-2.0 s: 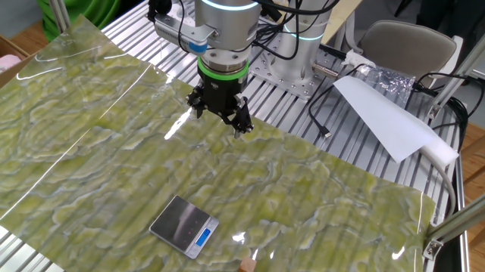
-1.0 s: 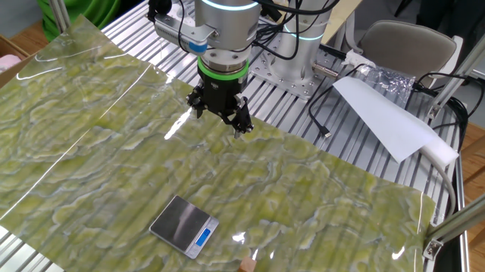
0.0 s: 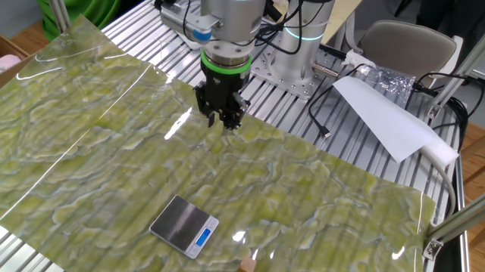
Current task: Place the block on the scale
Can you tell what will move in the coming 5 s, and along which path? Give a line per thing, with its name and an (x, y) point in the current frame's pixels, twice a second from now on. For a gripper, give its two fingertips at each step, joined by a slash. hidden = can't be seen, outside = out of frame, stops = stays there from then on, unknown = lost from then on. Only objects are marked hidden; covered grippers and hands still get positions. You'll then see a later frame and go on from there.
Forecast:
gripper: (227, 135)/(209, 124) (219, 129)/(219, 129) (223, 132)/(223, 132) (225, 137)/(225, 137) (237, 142)/(237, 142) (244, 149)/(244, 149) (251, 155)/(251, 155) (251, 161)/(251, 161) (251, 163)/(251, 163) stops

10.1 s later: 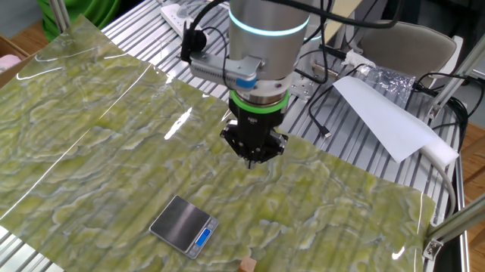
gripper: (251, 167)/(251, 167) (255, 170)/(255, 170) (259, 180)/(259, 180) (261, 190)/(261, 190) (267, 200)/(267, 200) (272, 215)/(263, 211) (271, 229)/(261, 224) (271, 235)/(262, 231) (273, 241)/(256, 233) (268, 245)/(251, 235) (267, 247)/(250, 238)

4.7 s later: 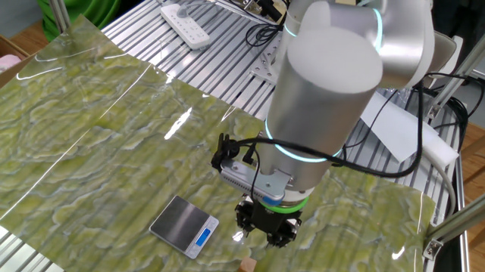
gripper: (268, 245)/(251, 236) (267, 248)/(250, 239) (265, 250)/(248, 241) (263, 253)/(246, 244) (260, 254)/(244, 245) (256, 251)/(248, 247) stops

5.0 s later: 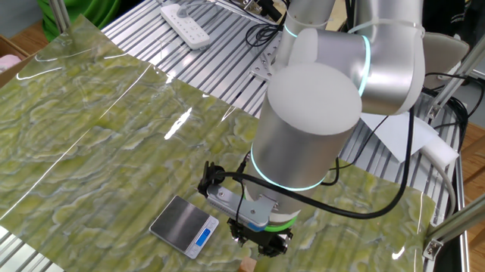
gripper: (257, 252)/(248, 247) (262, 258)/(245, 249) (260, 268)/(244, 258) (255, 270)/(239, 261) (256, 269)/(240, 260) outside/(241, 264) (255, 270)/(239, 263) (257, 270)/(241, 262) (258, 270)/(243, 262) outside/(242, 263) (256, 270)/(245, 265)

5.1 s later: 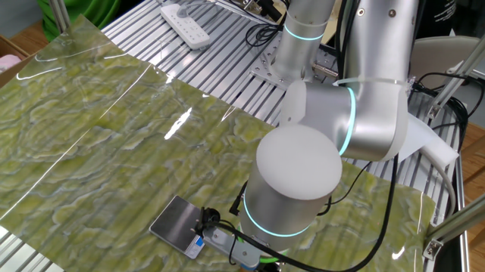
small wooden block: (246, 266) (247, 265) (246, 261) (239, 256) (230, 253) (225, 247) (219, 240) (214, 232) (207, 228) (200, 227) (193, 224)
gripper: (255, 270)/(245, 265) (255, 269)/(245, 263) (255, 262)/(244, 256) (250, 258)/(239, 252) (238, 254)/(227, 248) (235, 250)/(224, 244) (229, 241)/(218, 235) (222, 237)/(211, 231) (215, 231)/(205, 225) (210, 226)/(199, 221) (200, 225)/(190, 219)

